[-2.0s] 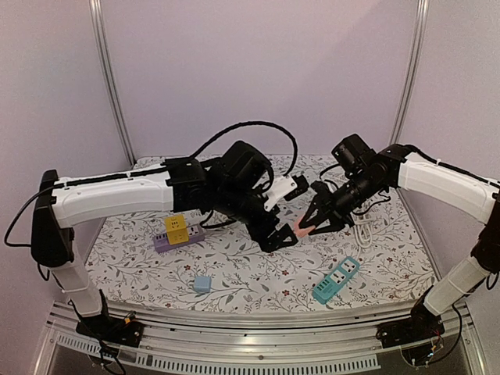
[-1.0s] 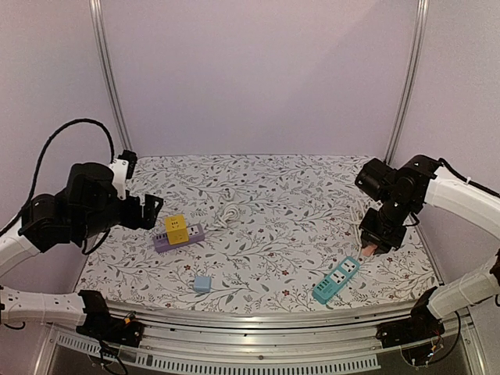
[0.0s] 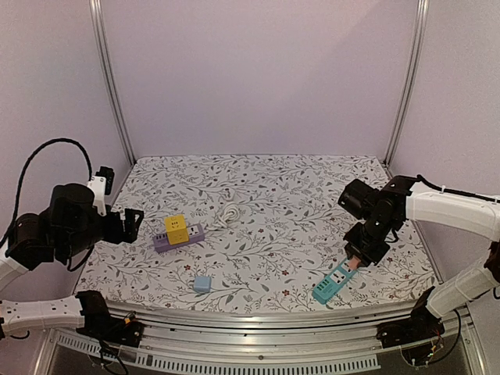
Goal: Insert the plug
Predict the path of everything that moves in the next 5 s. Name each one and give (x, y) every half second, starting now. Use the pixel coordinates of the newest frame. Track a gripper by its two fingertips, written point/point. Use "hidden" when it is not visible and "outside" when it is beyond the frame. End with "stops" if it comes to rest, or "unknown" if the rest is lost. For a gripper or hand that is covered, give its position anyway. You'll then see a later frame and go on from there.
pink plug adapter: (354, 262) (352, 262) (354, 266) (354, 266) (354, 267) (355, 267) (338, 253) (329, 246) stops
teal power strip: (336, 280) (336, 280) (336, 280) (337, 280) (337, 282) (338, 282) (327, 270) (320, 265) stops
robot's left gripper: (112, 209)/(144, 215) (112, 210)/(144, 216) (112, 210)/(144, 216) (112, 210)/(144, 216) (111, 210)/(143, 216) (110, 210)/(142, 215) (112, 210)/(144, 216) (114, 211)/(146, 217) (117, 212)/(148, 220) (120, 212)/(151, 221) (126, 214)/(157, 222)
robot's right gripper: (351, 258)/(358, 265) (348, 258)/(356, 265) (351, 262)/(358, 269) (351, 262)/(358, 269) (351, 264)/(358, 271) (351, 265)/(359, 270) (338, 253)/(347, 256) (323, 248)/(332, 249) (323, 248)/(332, 250) (322, 248)/(333, 250) (313, 244)/(340, 249)

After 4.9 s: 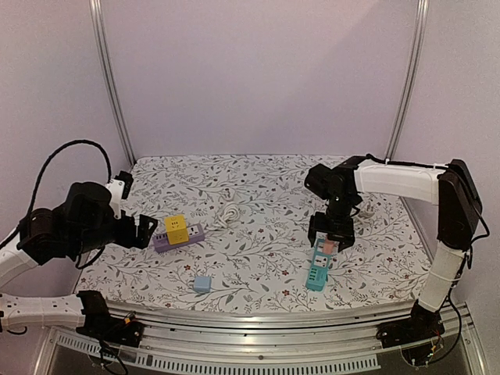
robot's left gripper: (126, 215)/(157, 223) (126, 229)/(158, 230) (134, 253)/(163, 252) (170, 278)/(193, 280) (194, 287)/(215, 287) (188, 276)/(216, 281) (194, 268)/(205, 293) (196, 273)/(200, 297) (202, 271)/(205, 292) (202, 272)/(203, 289) (203, 275)/(203, 289)
robot's right gripper: (313, 245)/(339, 250) (319, 235)/(352, 240) (335, 220)/(369, 221) (352, 219)/(385, 220) (356, 214)/(389, 219) (355, 212)/(389, 218) (360, 209)/(393, 214) (364, 208)/(397, 216) (365, 207)/(397, 217) (362, 208)/(395, 220) (361, 209)/(394, 222)

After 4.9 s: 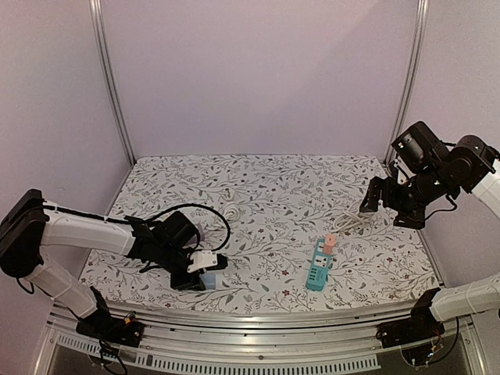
light blue plug adapter: (207, 281) (212, 265) (224, 243) (257, 220) (294, 214) (311, 219) (317, 226) (322, 230) (331, 231) (336, 239) (330, 249)
robot's left gripper: (203, 276)/(203, 289) (204, 272)/(206, 285) (214, 238)/(219, 251) (249, 215)/(256, 227) (289, 212)/(296, 224) (303, 216)/(309, 228) (308, 221)/(313, 234) (309, 219)/(317, 241) (275, 219)/(287, 253) (207, 219)/(226, 252) (153, 221)/(178, 246)
robot's right gripper: (361, 208)/(394, 222) (360, 209)/(393, 223) (356, 211)/(388, 227) (331, 197)/(357, 221) (309, 199)/(330, 222) (303, 210)/(319, 227) (306, 220)/(314, 228) (309, 224)/(316, 230) (324, 226)/(332, 231) (332, 233)/(342, 237) (322, 247)/(332, 249)

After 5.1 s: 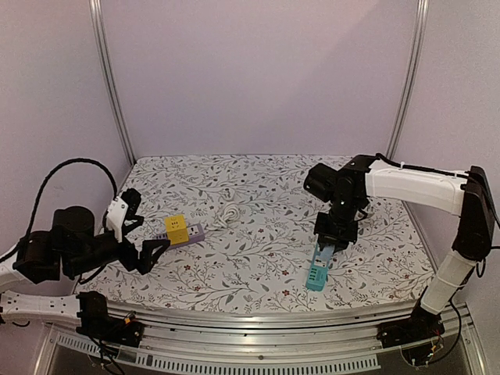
light blue plug adapter: (327, 251) (327, 252) (326, 256) (327, 259) (327, 260) (327, 260) (326, 256) (325, 248) (327, 243) stops
teal power strip: (320, 264) (320, 264) (320, 264) (320, 264) (321, 265) (321, 265) (321, 261) (320, 254) (321, 250) stops
robot's left gripper: (144, 220)/(169, 243) (141, 219)/(168, 240) (141, 218)/(168, 240) (142, 219)/(169, 241) (142, 219)/(169, 241) (143, 219)/(170, 241) (142, 219)/(169, 240) (145, 213)/(174, 235) (145, 203)/(175, 224) (142, 190)/(174, 211) (143, 149)/(180, 169)
robot's right gripper: (322, 249)/(332, 251) (323, 249)/(332, 251) (322, 252)/(331, 254) (323, 255)/(332, 257) (323, 257)/(332, 258) (322, 257)/(331, 259) (322, 258)/(331, 259) (321, 242)/(329, 243) (319, 242)/(336, 241) (316, 210)/(348, 208) (324, 146)/(358, 147)

